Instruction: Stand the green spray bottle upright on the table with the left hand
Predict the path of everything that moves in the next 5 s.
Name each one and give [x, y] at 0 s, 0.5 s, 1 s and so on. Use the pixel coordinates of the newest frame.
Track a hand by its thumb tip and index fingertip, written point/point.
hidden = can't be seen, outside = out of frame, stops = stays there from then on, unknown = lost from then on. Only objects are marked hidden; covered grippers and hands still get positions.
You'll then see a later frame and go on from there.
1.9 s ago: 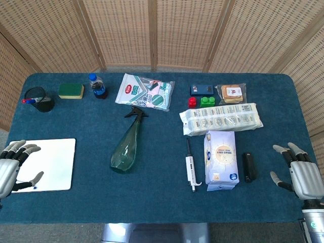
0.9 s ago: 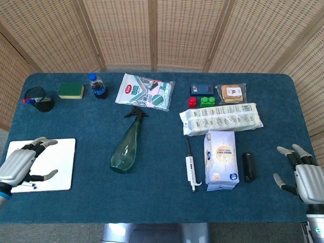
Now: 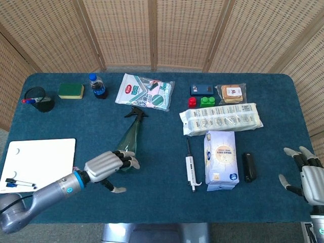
green spray bottle: [129, 141] [129, 141] [121, 137] [112, 133] stops
left robot hand: [126, 190]/[139, 168] [140, 197]/[153, 178] [120, 192]/[131, 172] [91, 178]/[99, 158] [91, 180]/[99, 158] [89, 164]/[96, 141] [91, 148]/[94, 126] [99, 139]/[101, 118] [114, 137]/[116, 117] [123, 137]/[125, 119] [124, 138]/[128, 121]
right robot hand: [280, 175]/[285, 149] [286, 177]/[292, 150] [285, 178]/[291, 151] [281, 176]/[286, 150] [280, 176]/[285, 149] [281, 176]/[287, 149] [281, 175]/[286, 148] [282, 174]/[288, 148] [287, 176]/[293, 150] [291, 178]/[299, 152] [294, 179]/[303, 152]

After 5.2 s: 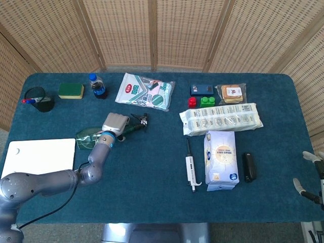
green spray bottle: [110, 133] [110, 130] [102, 124] [99, 125] [107, 134] [111, 143] [113, 148] [108, 152] [108, 153] [105, 155] [105, 156]
left robot hand: [124, 138]/[129, 121] [126, 134]/[128, 117] [113, 127]/[111, 108] [106, 131]/[100, 111] [111, 141]/[110, 123] [115, 149]/[114, 132] [116, 156]/[115, 138] [111, 159]/[111, 142] [112, 160]/[111, 140] [109, 161]/[111, 138] [105, 161]/[109, 136]
right robot hand: [294, 179]/[304, 152] [292, 177]/[301, 151] [282, 175]/[289, 148] [279, 173]/[286, 147] [281, 173]/[288, 147] stops

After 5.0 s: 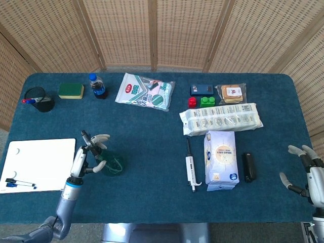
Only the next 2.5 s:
left robot hand: [105, 161]/[109, 136] [99, 163]/[105, 134] [84, 166]/[89, 137] [65, 170]/[67, 142] [30, 182]/[23, 157] [18, 183]/[9, 158]
right robot hand: [281, 173]/[289, 147] [280, 173]/[289, 146] [277, 171]/[284, 144] [273, 170]/[278, 142] [272, 169]/[275, 142] [272, 168]/[275, 141]

